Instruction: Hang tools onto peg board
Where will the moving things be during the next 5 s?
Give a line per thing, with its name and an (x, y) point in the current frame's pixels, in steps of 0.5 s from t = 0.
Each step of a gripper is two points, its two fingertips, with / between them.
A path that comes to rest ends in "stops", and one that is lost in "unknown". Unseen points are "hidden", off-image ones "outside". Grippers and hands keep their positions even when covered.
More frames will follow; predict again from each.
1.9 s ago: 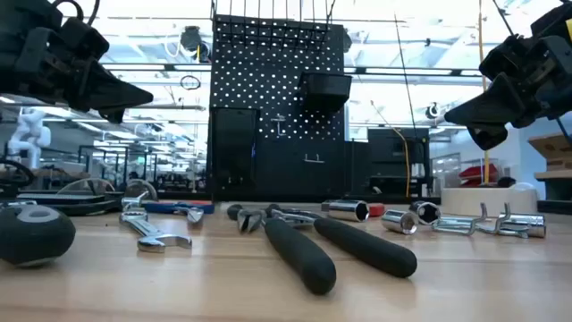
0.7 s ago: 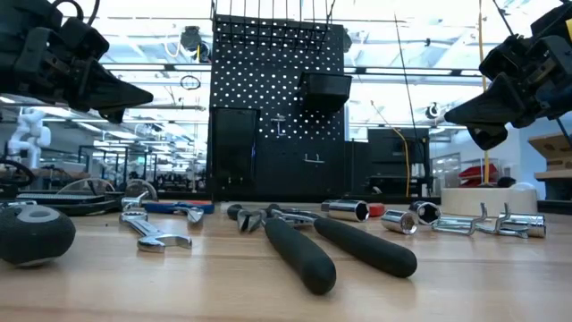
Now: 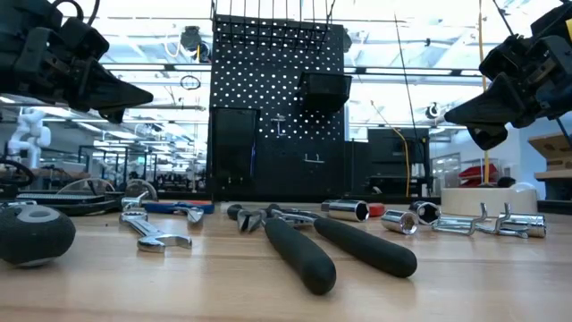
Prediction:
robot's left gripper: (149, 100)/(149, 100) (149, 100)/(149, 100) (149, 100)/(149, 100) (149, 100)/(149, 100) (149, 100)/(149, 100) (149, 100)/(149, 100) (157, 69)/(157, 69) (157, 44)/(157, 44) (169, 21)/(169, 21) (174, 10)/(174, 10) (173, 60)/(173, 60)
robot's right gripper: (445, 119)/(445, 119) (445, 119)/(445, 119) (445, 119)/(445, 119) (438, 111)/(438, 111) (434, 101)/(434, 101) (434, 99)/(433, 100) (423, 62)/(421, 71) (399, 45)/(396, 58) (391, 51)/(386, 72) (362, 11)/(360, 34) (341, 95)/(350, 107)

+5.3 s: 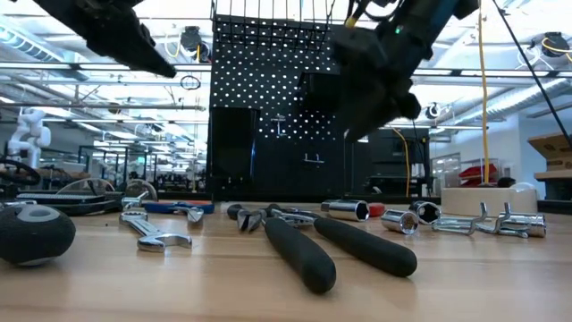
long chrome socket: (346, 210) (346, 210) (346, 210) (345, 210) (345, 194) (345, 119) (344, 45) (342, 43) (329, 53) hidden hidden
robot's left gripper: (175, 73)/(175, 73) (187, 79)/(188, 75) (192, 90)/(192, 87) (193, 101)/(193, 100) (193, 102)/(193, 101) (202, 89)/(201, 87) (224, 35)/(224, 32) (232, 14)/(233, 13) outside outside (229, 21)/(231, 17)
robot's right gripper: (334, 137)/(345, 145) (331, 138)/(343, 147) (336, 184)/(349, 188) (336, 214)/(350, 215) (340, 212)/(347, 212) (326, 125)/(332, 129) (337, 32)/(341, 39) (338, 45)/(343, 50) (323, 50)/(327, 52) (324, 69)/(329, 71) (323, 69)/(335, 72)

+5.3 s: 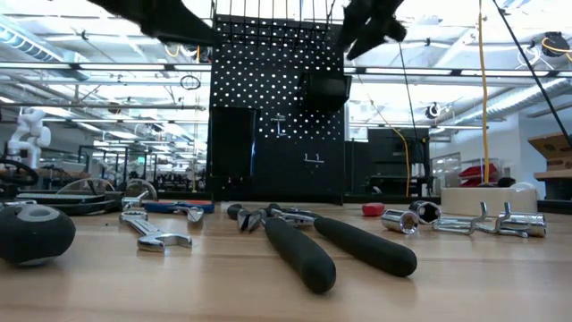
large chrome socket: (425, 212) (425, 212) (425, 212) (425, 212) (425, 212) (425, 212) (427, 212) (425, 212) (387, 143) (350, 75) (334, 53)
robot's left gripper: (220, 46)/(219, 42) (194, 45)/(191, 36) stops
robot's right gripper: (337, 51)/(348, 57) (367, 84)/(375, 92) (397, 128)/(412, 142) (374, 124)/(393, 138) (394, 130)/(420, 146) (396, 170)/(427, 178) (413, 213)/(443, 213) (417, 227)/(427, 226) (383, 115)/(391, 116) (344, 51)/(350, 55) (332, 63)/(337, 67)

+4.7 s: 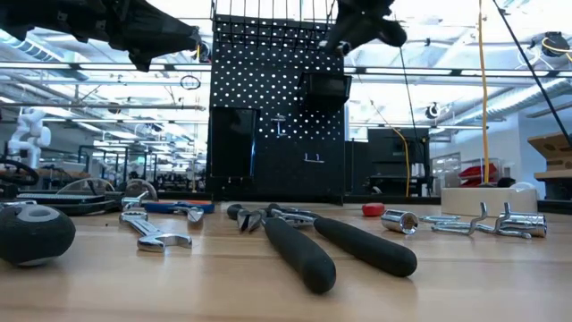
large chrome socket: (335, 47) (333, 57) (330, 66) (328, 75) hidden hidden hidden hidden hidden hidden hidden
chrome socket: (399, 221) (399, 221) (399, 221) (399, 221) (399, 221) (399, 221) (399, 221) (399, 221) (399, 221) (400, 221) (398, 209)
robot's right gripper: (329, 51)/(334, 56) (328, 61)/(333, 65) (328, 71)/(334, 75) (327, 75)/(333, 78) (323, 71)/(338, 80) (342, 55)/(357, 67) (392, 68)/(401, 87) (377, 119)/(406, 146) (379, 176)/(408, 185) (378, 212)/(408, 216) (400, 235)/(410, 234)

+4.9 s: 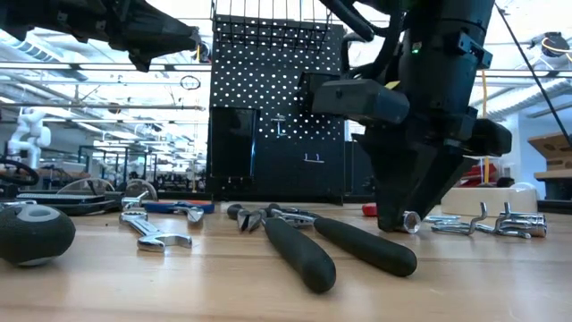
chrome socket: (400, 221) (388, 161) (342, 59) (334, 46) (336, 69) hidden hidden hidden hidden hidden hidden
robot's left gripper: (194, 43)/(191, 32) (194, 43)/(191, 33) (194, 43)/(191, 33) (194, 43)/(191, 33) (194, 44)/(191, 34) (194, 44)/(191, 34) (194, 44)/(191, 34) (194, 44)/(191, 34) (190, 37)/(185, 25) (213, 11)/outside (228, 28)/(215, 13)
robot's right gripper: (392, 240)/(409, 239) (377, 159)/(383, 161) (337, 59)/(341, 62) (331, 48)/(335, 51) (333, 71)/(336, 73) (331, 71)/(338, 75) (334, 69)/(343, 74) (346, 59)/(355, 66) (401, 57)/(406, 68) (489, 107)/(490, 117) (513, 143)/(511, 153)

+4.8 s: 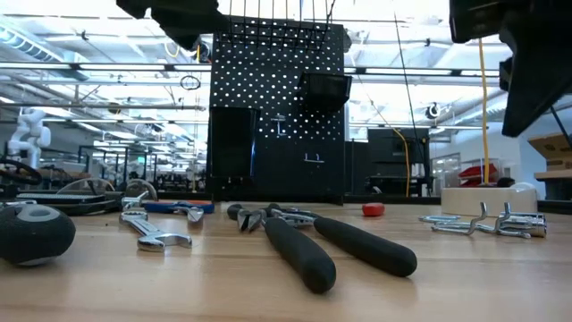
chrome socket: (524, 224) (523, 224) (522, 224) (519, 224) (435, 57) (349, 36) (343, 49) (338, 62) hidden hidden hidden
robot's left gripper: (228, 25)/(215, 10) (228, 30)/(214, 14) (228, 30)/(214, 15) (228, 30)/(214, 15) (225, 33)/(216, 22) (208, 13)/(201, 4) (192, 26)/(187, 20) (192, 33)/(188, 27) (192, 33)/(188, 27) (187, 47)/(182, 41) (181, 46)/(174, 35)
robot's right gripper: (510, 126)/(509, 136) (544, 185)/(537, 190) (531, 236)/(525, 233) (535, 231)/(533, 230) (432, 59)/(433, 60) (350, 41)/(352, 43) (338, 64)/(341, 65) (338, 67)/(340, 68) (335, 66)/(343, 69) (351, 68)/(360, 72) (354, 34)/(365, 45)

